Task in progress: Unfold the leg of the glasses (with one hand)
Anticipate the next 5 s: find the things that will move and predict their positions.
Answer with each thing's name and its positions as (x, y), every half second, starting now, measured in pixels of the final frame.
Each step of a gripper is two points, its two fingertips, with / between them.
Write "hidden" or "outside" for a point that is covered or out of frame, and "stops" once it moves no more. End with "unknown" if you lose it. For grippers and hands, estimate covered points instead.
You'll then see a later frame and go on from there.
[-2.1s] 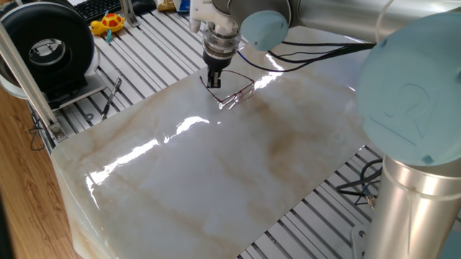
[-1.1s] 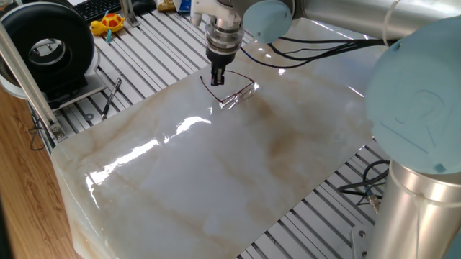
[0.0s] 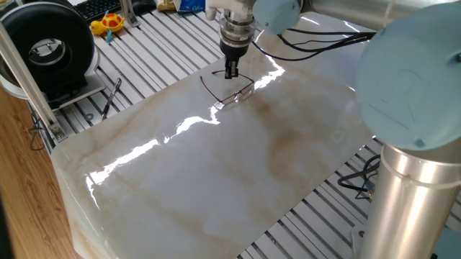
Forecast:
thin red-framed eyeglasses: (230, 89) (230, 89) (230, 89) (230, 89) (230, 89) (233, 81) stops
gripper: (229, 77)/(229, 77) (233, 74)/(233, 74) (233, 75)/(233, 74) (230, 76)/(230, 76) (230, 77)/(230, 77) (239, 73)/(239, 72) (240, 74)/(240, 74) (237, 75)/(237, 74) (239, 73)/(239, 73) (244, 72)/(244, 72) (244, 74)/(244, 74)

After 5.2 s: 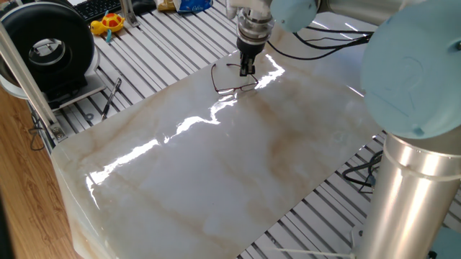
gripper: (242, 75)/(242, 75) (240, 79)/(240, 79) (237, 84)/(237, 84) (236, 87)/(236, 87) (237, 91)/(237, 90) (239, 92)/(239, 92) (240, 93)/(240, 93) (240, 94)/(241, 93) (242, 94)/(242, 93) (243, 91)/(243, 91) (245, 85)/(245, 85)

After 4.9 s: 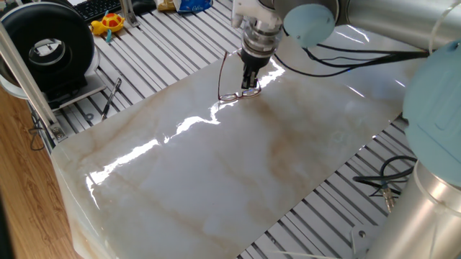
gripper: (245, 87)/(245, 87) (244, 79)/(244, 78) (239, 75)/(239, 74) (236, 70)/(236, 70) (234, 67)/(233, 66) (233, 65)/(233, 65) (235, 63)/(235, 62) (240, 64)/(240, 64) (241, 65)/(241, 65) (242, 64)/(242, 63) (245, 60)/(245, 59)

